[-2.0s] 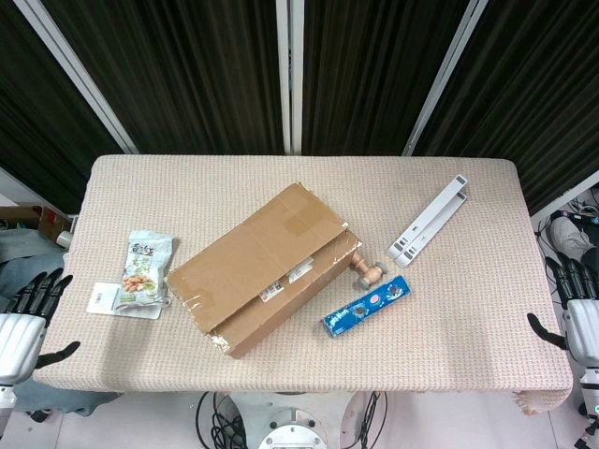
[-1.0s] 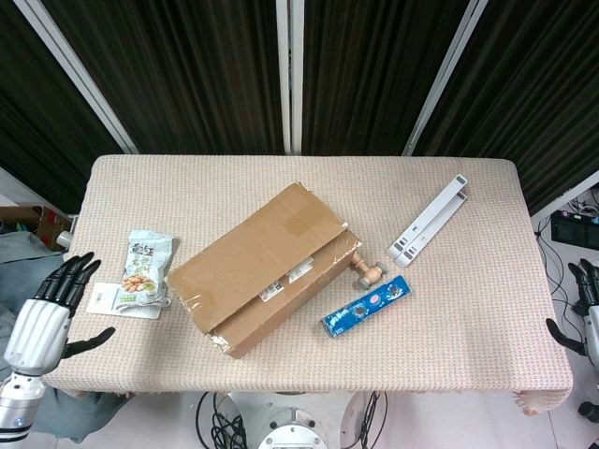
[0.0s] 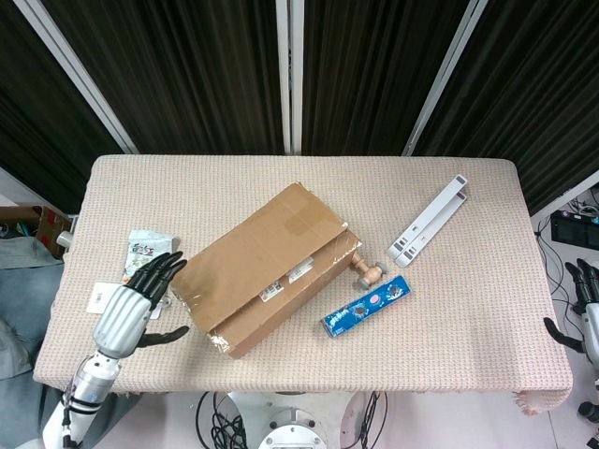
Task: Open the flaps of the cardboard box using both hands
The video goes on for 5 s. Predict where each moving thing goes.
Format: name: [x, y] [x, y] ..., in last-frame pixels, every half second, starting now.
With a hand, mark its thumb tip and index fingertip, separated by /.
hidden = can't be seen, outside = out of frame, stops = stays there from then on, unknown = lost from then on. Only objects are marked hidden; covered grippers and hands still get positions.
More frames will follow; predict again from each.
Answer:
brown cardboard box: [263, 269] [263, 269] [263, 269] [263, 267] [257, 258] [252, 251] [262, 269] [262, 269] [262, 269] [264, 270] [268, 271]
left robot hand: [188, 327]/[185, 261] [196, 326]/[193, 259] [200, 314]/[191, 246] [196, 285]/[174, 219] [166, 244]/[140, 192] [143, 237]/[132, 181] [118, 263]/[69, 199] [73, 334]/[37, 268] [61, 361]/[29, 296] stops
right robot hand: [545, 318]/[566, 263] [545, 318]/[566, 263] [545, 318]/[565, 263] [546, 319]/[565, 264] [544, 317]/[563, 262] [538, 315]/[554, 260] [495, 288]/[489, 240] [365, 245]/[330, 214] [265, 234]/[248, 219] [235, 247]/[223, 236] [239, 248]/[229, 238]

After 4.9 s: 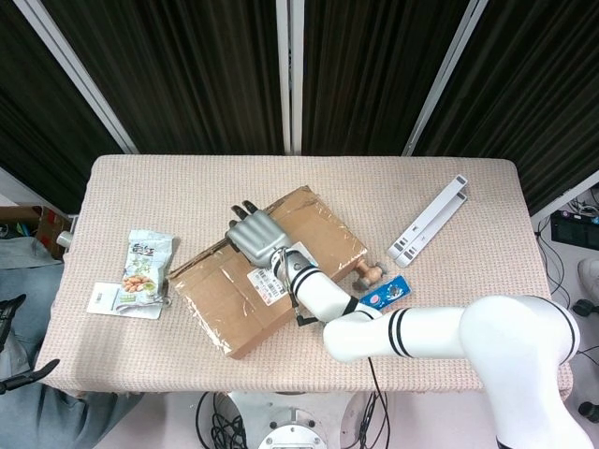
brown cardboard box: [268, 271] [268, 271] [269, 270] [271, 271] [278, 294] stops
left robot hand: [58, 360]/[25, 296] [60, 359]/[27, 295] [63, 358]/[30, 293] [71, 355]/[41, 290] [81, 354]/[54, 287] [81, 353]/[53, 287] [76, 350]/[45, 285] [68, 349]/[35, 283] [62, 350]/[26, 284] [62, 350]/[27, 283] [67, 348]/[34, 282]
right robot hand: [238, 248]/[227, 238] [243, 249]/[231, 241] [259, 258]/[240, 245] [302, 278]/[273, 257] [355, 299]/[320, 283] [355, 288]/[323, 270] [335, 270]/[308, 253] [295, 274]/[272, 265] [284, 287]/[259, 273] [287, 284]/[263, 268] [293, 267]/[269, 249]

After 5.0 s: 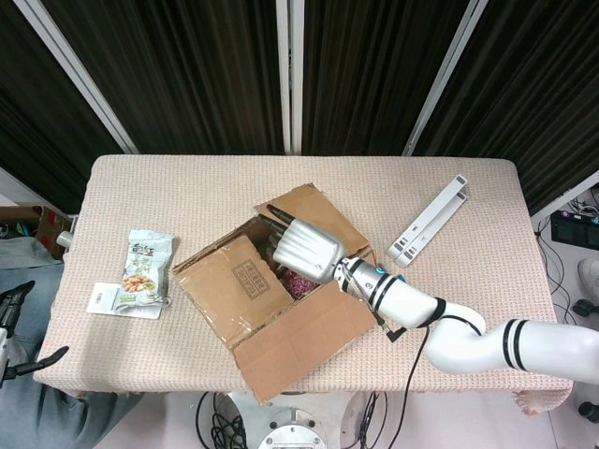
left robot hand: [67, 348]/[34, 282] [77, 346]/[46, 280] [84, 345]/[56, 279] [91, 335]/[65, 268] [140, 308]/[136, 248] [231, 293]/[253, 241] [270, 300]/[281, 250] [277, 304]/[281, 262] [277, 306]/[274, 271] [264, 298]/[251, 270] [223, 294]/[193, 270]
right robot hand: [293, 267]/[269, 249] [321, 241]/[295, 221] [370, 215]/[350, 200] [416, 198]/[394, 179] [487, 214]/[455, 174] [555, 242]/[521, 189] outside outside outside outside [583, 271]/[545, 213]

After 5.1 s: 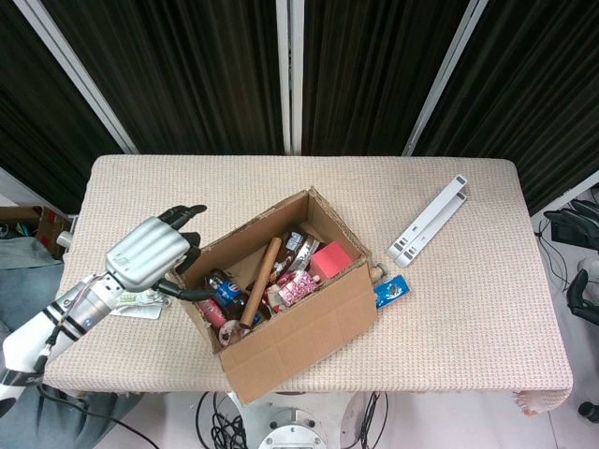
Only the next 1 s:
left robot hand: [214, 293]/[182, 270] [157, 315]/[121, 301] [116, 331]/[104, 263]
right robot hand: [583, 271]/[545, 213] [551, 275]/[512, 220] [557, 284]/[528, 232]

